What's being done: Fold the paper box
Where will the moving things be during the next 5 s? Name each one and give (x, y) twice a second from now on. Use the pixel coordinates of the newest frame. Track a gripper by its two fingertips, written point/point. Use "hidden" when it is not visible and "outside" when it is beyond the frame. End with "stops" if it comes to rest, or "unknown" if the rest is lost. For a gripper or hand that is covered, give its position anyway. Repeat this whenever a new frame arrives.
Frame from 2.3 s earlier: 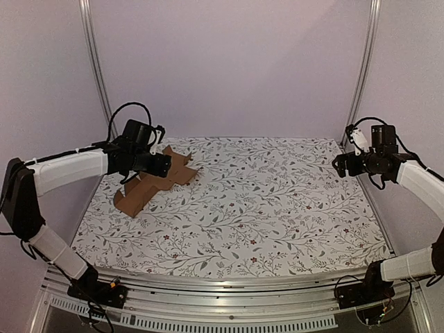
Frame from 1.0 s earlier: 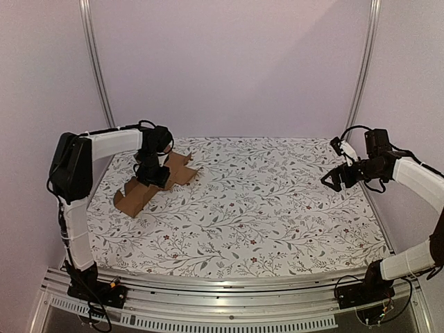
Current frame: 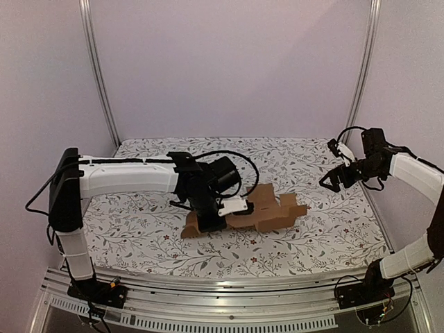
brown cardboard box blank: (248, 214) (255, 240) (257, 247) (257, 247) (256, 246) (254, 238) (246, 227) (245, 225) (247, 225) (247, 226) (251, 230)
robot's left gripper: (218, 228)/(218, 228) (205, 202)/(209, 216) (181, 238)/(196, 239) (207, 200)/(219, 205) (230, 215)/(232, 224) (227, 224)/(227, 224) (211, 225)/(211, 225) (222, 238)/(233, 238) (198, 186)/(211, 184) (214, 191)/(214, 191) (219, 193)/(219, 193)
robot's right gripper: (320, 183)/(336, 173) (317, 187)/(330, 178) (289, 205)/(297, 195) (289, 216)/(294, 208) (298, 205)/(304, 196) (301, 204)/(307, 195) (299, 196)/(307, 188) (294, 184)/(304, 179) (296, 183)/(307, 177) (294, 188)/(304, 181) (282, 174)/(290, 168)

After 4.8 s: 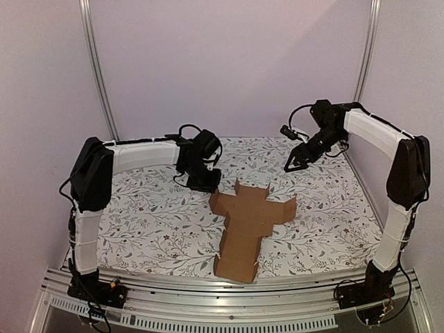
brown cardboard box blank: (247, 226) (258, 235) (258, 232) (259, 227) (260, 226) (260, 227) (261, 229) (264, 236) (259, 226) (255, 225) (255, 226)
robot's left gripper: (215, 192)/(215, 192) (231, 192)/(231, 192) (228, 191)/(228, 191) (227, 188)/(227, 188) (225, 186)/(229, 187) (192, 187)/(203, 191) (201, 210)/(209, 211) (221, 213)/(228, 216) (221, 213)/(229, 216) (219, 214)/(228, 218) (221, 211)/(229, 215)
robot's right gripper: (286, 171)/(294, 165) (273, 175)/(280, 170) (272, 184)/(278, 180) (268, 187)/(270, 185) (267, 186)/(267, 186) (266, 180)/(266, 180) (254, 188)/(254, 188) (255, 201)/(255, 201) (245, 180)/(245, 179) (243, 181)/(243, 180) (246, 186)/(246, 185)

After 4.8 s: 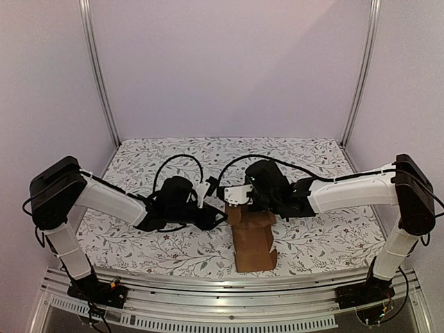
robot's left gripper: (219, 213)/(227, 217) (228, 209)/(235, 213) (229, 209)/(235, 213) (231, 211)/(237, 215) (232, 211)/(236, 214) (232, 211)/(239, 214) (235, 184)/(246, 186) (234, 201)/(237, 202) (222, 177)/(233, 180) (231, 196)/(235, 197) (235, 197)/(235, 197)
robot's right gripper: (246, 186)/(246, 185) (247, 184)/(247, 184) (247, 187)/(247, 185) (251, 192)/(251, 189) (253, 197)/(254, 190) (281, 168)/(288, 157) (284, 196)/(296, 191) (284, 194)/(296, 190) (285, 194)/(297, 189) (286, 194)/(298, 188) (287, 176)/(299, 170)

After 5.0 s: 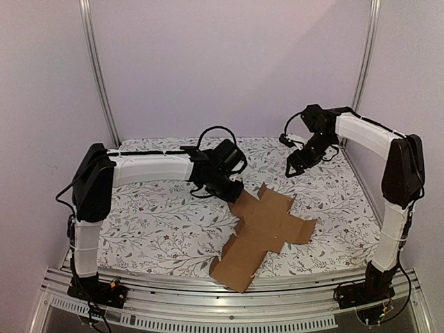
brown cardboard box blank: (259, 232) (269, 218) (270, 218) (268, 202) (266, 198) (266, 205) (267, 215) (268, 223) (270, 223) (270, 223) (274, 224)
robot's left gripper: (235, 197)/(235, 197) (239, 182)/(239, 182) (238, 182)/(238, 182) (235, 182)/(240, 184) (199, 177)/(210, 182) (201, 196)/(211, 199) (222, 201)/(230, 205) (231, 207)/(238, 212) (237, 207)/(244, 212) (238, 204)/(245, 208) (242, 199)/(249, 202)
robot's right gripper: (287, 176)/(299, 170) (285, 180)/(292, 176) (287, 183)/(290, 181) (289, 179)/(289, 179) (275, 150)/(275, 150) (260, 176)/(260, 176) (264, 180)/(264, 180) (264, 185)/(265, 185) (263, 189)/(264, 187) (264, 191)/(264, 187) (262, 189)/(262, 184)

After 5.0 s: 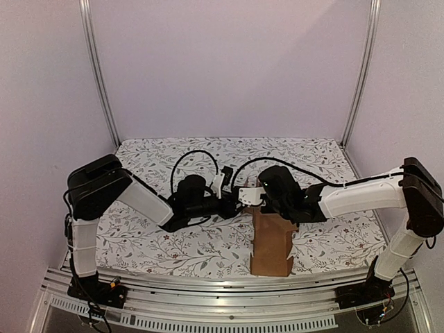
brown cardboard box blank: (274, 224) (275, 223) (275, 223) (277, 218) (279, 214) (280, 210) (275, 206) (265, 203) (272, 200) (273, 211) (273, 210)
robot's left gripper: (243, 199)/(249, 201) (235, 197)/(243, 198) (238, 180)/(248, 180) (239, 191)/(239, 191) (240, 181)/(240, 181) (244, 176)/(244, 176) (242, 173)/(242, 173) (224, 181)/(232, 185) (195, 197)/(205, 201) (231, 200)/(239, 203) (241, 200)/(248, 204)
robot's right gripper: (262, 189)/(263, 184) (276, 164)/(283, 150) (288, 174)/(299, 165) (290, 177)/(301, 167) (294, 160)/(306, 150) (291, 172)/(299, 165) (296, 172)/(297, 171) (282, 164)/(282, 164) (270, 163)/(270, 163) (269, 175)/(269, 174) (269, 174)/(269, 173)

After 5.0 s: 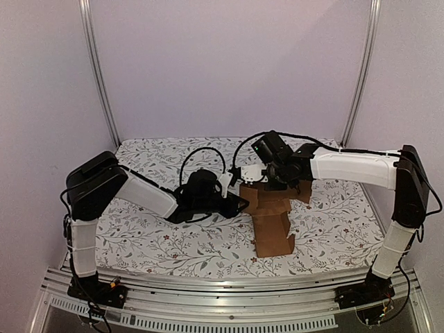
brown cardboard box blank: (273, 210) (273, 212) (271, 214) (271, 217) (271, 219) (269, 221) (268, 222) (269, 223) (270, 224) (271, 225) (272, 228)
robot's right gripper: (269, 173)/(269, 173) (269, 177)/(269, 176) (270, 186)/(271, 181) (272, 187)/(274, 181) (272, 184)/(273, 179) (270, 194)/(272, 185) (270, 194)/(273, 185) (271, 187)/(272, 185) (268, 191)/(269, 188) (267, 194)/(268, 191) (267, 189)/(268, 186)

